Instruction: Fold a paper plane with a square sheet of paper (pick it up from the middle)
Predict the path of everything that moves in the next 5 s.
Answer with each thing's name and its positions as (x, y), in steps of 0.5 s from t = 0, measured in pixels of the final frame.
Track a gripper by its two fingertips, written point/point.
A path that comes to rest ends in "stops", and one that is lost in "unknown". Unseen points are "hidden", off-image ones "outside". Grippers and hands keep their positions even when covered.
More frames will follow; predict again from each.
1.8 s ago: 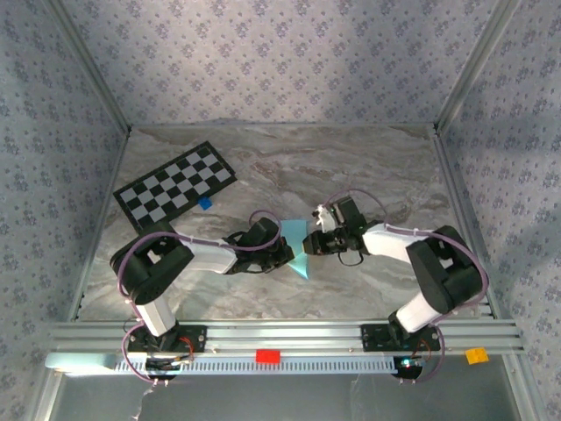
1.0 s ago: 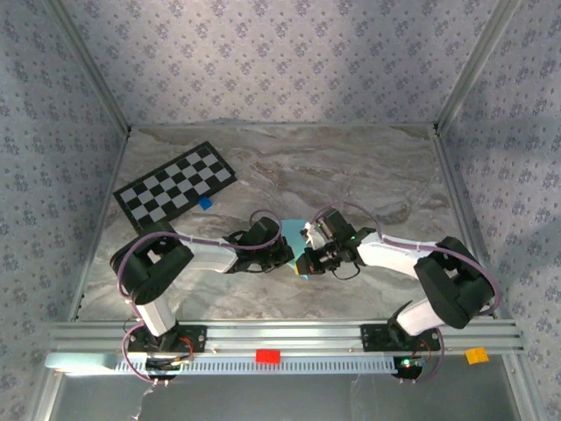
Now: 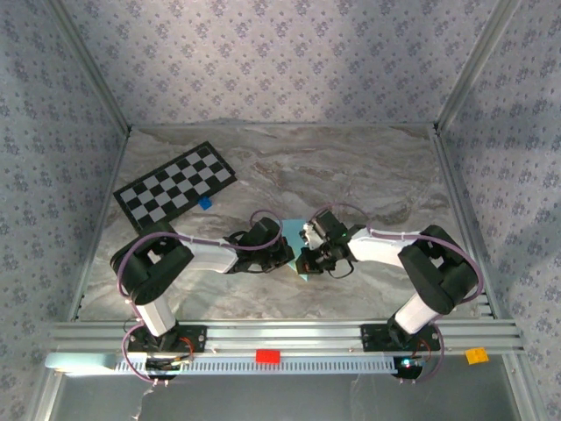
robot's left gripper: (292, 257)/(292, 257) (292, 257)/(292, 257) (292, 257)/(292, 257) (292, 257)/(292, 257) (292, 257)/(292, 257) (292, 257)/(292, 257) (292, 256)/(292, 256) (295, 253)/(295, 253) (292, 259)/(292, 259) (287, 256)/(287, 256) (281, 253)/(281, 253)
robot's right gripper: (298, 272)/(298, 272) (302, 275)/(302, 275) (305, 275)/(305, 275) (300, 277)/(301, 277) (306, 277)/(308, 277) (298, 266)/(299, 266) stops

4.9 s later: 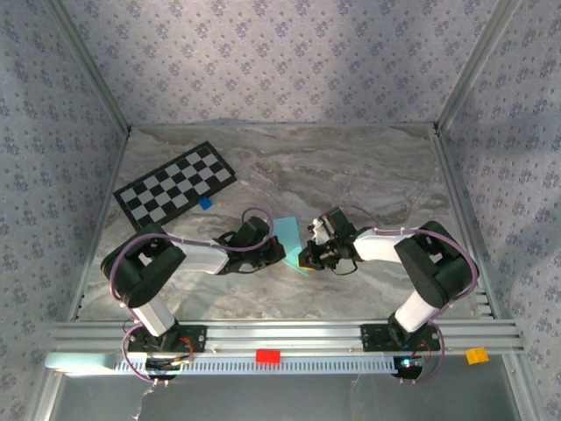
robot's left gripper: (283, 254)/(283, 254) (273, 251)/(273, 250) (268, 245)/(269, 245) (280, 250)/(280, 250) stops
robot's right gripper: (299, 266)/(299, 266) (299, 266)/(299, 266) (299, 266)/(299, 266) (299, 266)/(299, 266) (285, 258)/(285, 258) (290, 265)/(290, 265) (288, 262)/(288, 262) (297, 268)/(298, 268) (308, 274)/(309, 274) (302, 270)/(304, 270) (309, 274)/(310, 274)

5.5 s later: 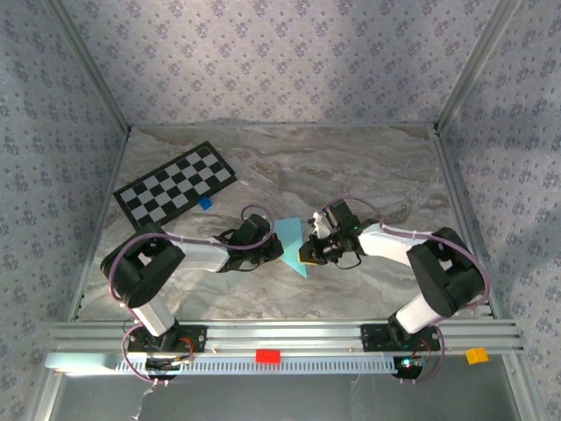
robot's right gripper: (298, 260)/(300, 260) (295, 263)/(296, 264) (296, 266)/(297, 266) (297, 265)/(297, 265) (297, 265)/(297, 265) (297, 265)/(298, 265) (298, 264)/(298, 264) (296, 268)/(297, 268) (305, 279)/(306, 279) (302, 271)/(303, 271) (308, 275)/(309, 275)

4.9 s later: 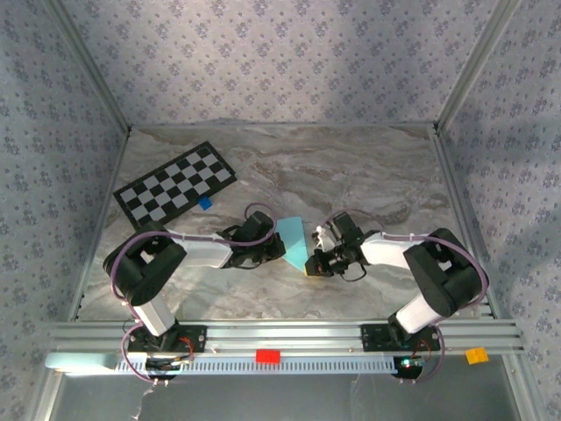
robot's left gripper: (282, 250)/(282, 250) (284, 253)/(286, 252) (271, 242)/(279, 238) (261, 245)/(271, 240) (264, 242)/(275, 234) (275, 237)/(285, 229) (281, 229)/(282, 228) (275, 228)/(275, 227) (277, 227)/(278, 226) (283, 228)/(284, 227) (283, 228)/(284, 227)
robot's right gripper: (306, 274)/(307, 274) (311, 259)/(318, 260) (304, 254)/(312, 255) (302, 251)/(303, 251) (307, 246)/(307, 247) (308, 246)/(308, 247) (311, 245)/(316, 246) (307, 248)/(316, 246) (299, 258)/(307, 250) stops

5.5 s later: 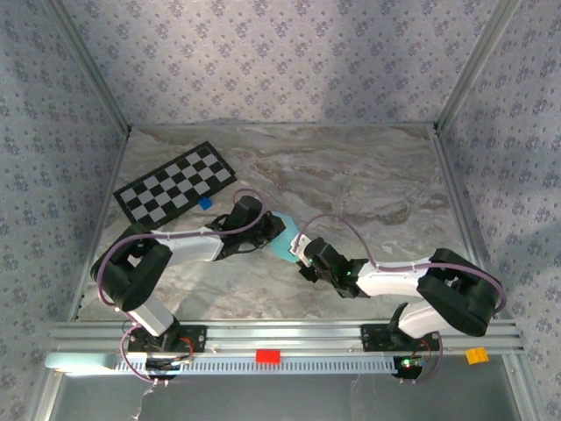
robot's left gripper: (283, 228)/(284, 227) (283, 228)/(284, 227) (283, 228)/(284, 227) (283, 228)/(284, 227) (282, 227)/(284, 226) (282, 227)/(283, 226) (279, 229)/(284, 224) (271, 229)/(278, 222) (272, 228)/(275, 225) (272, 229)/(274, 227) (275, 232)/(275, 232)
robot's right gripper: (301, 257)/(304, 253) (301, 257)/(304, 253) (301, 257)/(304, 253) (301, 256)/(304, 253) (300, 256)/(304, 252) (300, 255)/(303, 251) (300, 255)/(301, 254) (300, 258)/(302, 256) (299, 257)/(301, 256) (295, 255)/(295, 255) (293, 253)/(293, 253)

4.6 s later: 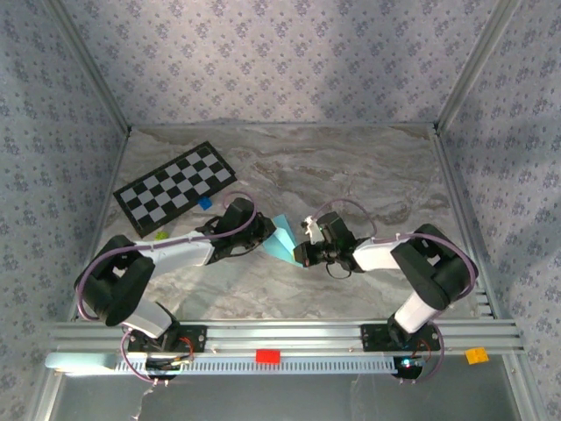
robot's left gripper: (272, 229)/(274, 228) (276, 233)/(276, 233) (282, 233)/(282, 233) (276, 241)/(276, 241) (275, 245)/(275, 245) (275, 246)/(275, 246) (274, 246)/(274, 246) (279, 235)/(279, 235) (287, 237)/(287, 237) stops

